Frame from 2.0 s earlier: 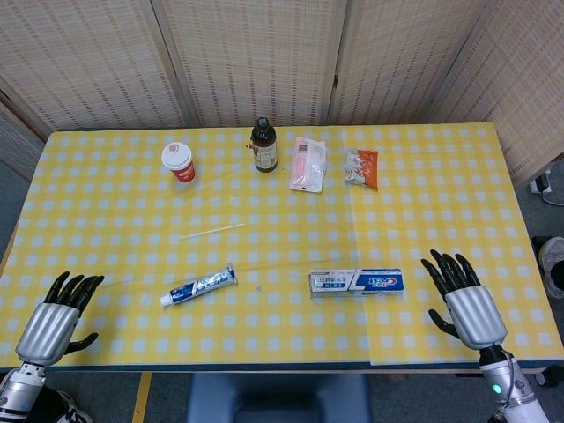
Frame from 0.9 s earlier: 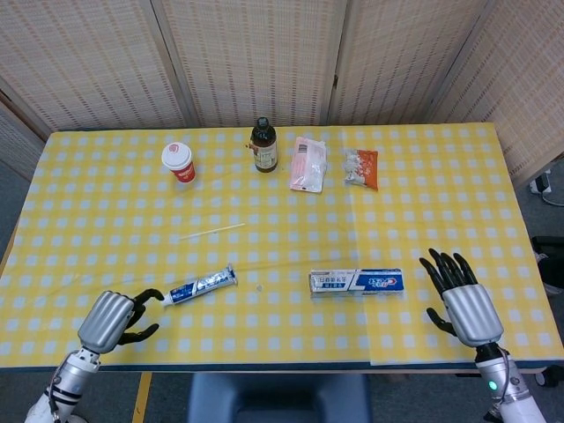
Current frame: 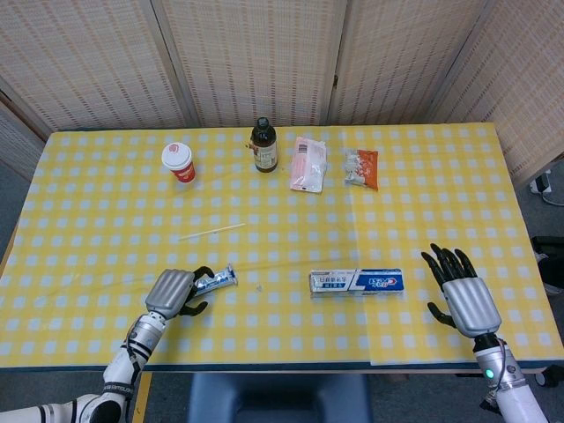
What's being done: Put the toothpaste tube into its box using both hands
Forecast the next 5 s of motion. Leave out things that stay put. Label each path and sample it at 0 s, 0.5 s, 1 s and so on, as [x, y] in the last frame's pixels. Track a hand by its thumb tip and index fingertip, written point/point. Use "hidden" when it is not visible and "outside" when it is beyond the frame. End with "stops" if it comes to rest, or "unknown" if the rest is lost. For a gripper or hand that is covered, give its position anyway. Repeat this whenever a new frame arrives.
blue and white toothpaste tube: [200, 286] [200, 286] [200, 290] [199, 294] [198, 294] [205, 291] [218, 303] [219, 306] [211, 300] [206, 294] [206, 275]
left robot hand: [207, 303]/[213, 276] [211, 294]/[216, 265] [214, 301]/[219, 278] [213, 302]/[218, 282] [214, 301]/[217, 283] [216, 297]/[217, 280] [216, 307]/[217, 286] [211, 311]/[213, 285] [205, 307]/[205, 278] [202, 301]/[199, 272] [201, 282]/[195, 253]
right robot hand: [428, 303]/[421, 253] [432, 300]/[426, 249] [434, 299]/[429, 248] [433, 300]/[428, 248] [433, 299]/[429, 248] [428, 301]/[422, 250] [409, 296]/[399, 245] [381, 297]/[366, 250] [361, 300]/[346, 262] [354, 298]/[343, 269] [342, 290]/[338, 265]

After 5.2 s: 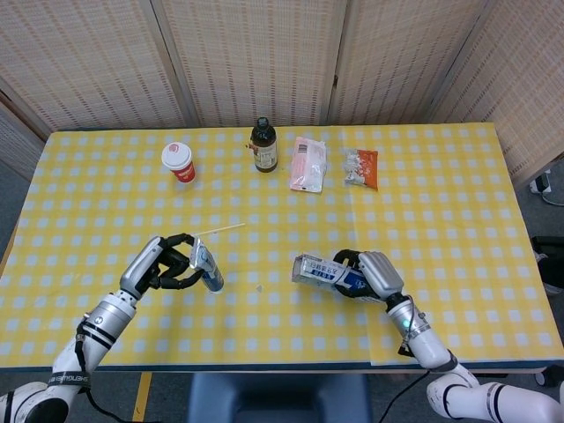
blue and white toothpaste tube: [206, 265] [212, 237] [217, 226] [223, 227] [224, 226] [225, 227] [230, 233] [250, 252] hidden hidden hidden
blue and silver toothpaste box: [338, 278] [313, 268] [287, 271] [265, 271] [257, 267] [257, 264] [259, 263] [262, 265] [283, 260] [316, 260] [336, 267]
left robot hand: [202, 271]/[194, 242] [206, 244]/[196, 213] [212, 231]/[200, 199] [218, 230]/[208, 199] [219, 228]/[209, 197] [218, 230]/[203, 198] [220, 239]/[204, 197] [225, 250]/[215, 181] [187, 252]/[179, 190] [137, 270]/[140, 225] [116, 298]/[125, 252]
right robot hand: [336, 286]/[335, 260] [312, 278]/[314, 251] [287, 280]/[289, 253] [267, 279]/[269, 252] [260, 275]/[263, 247] [260, 273]/[263, 243] [263, 272]/[265, 242] [265, 275]/[268, 244] [285, 272]/[285, 242] [315, 271]/[311, 244] [333, 277]/[323, 244]

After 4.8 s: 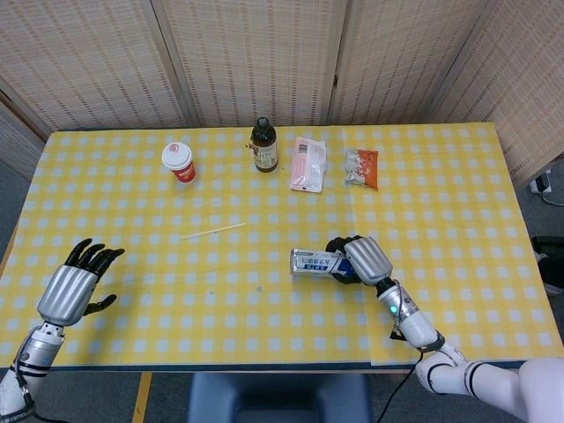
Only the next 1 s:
left robot hand: [115, 296]/[124, 251] [117, 301]/[125, 254] [100, 315]/[104, 266]
right robot hand: [333, 274]/[327, 249] [332, 282]/[317, 238] [406, 291]/[400, 241]

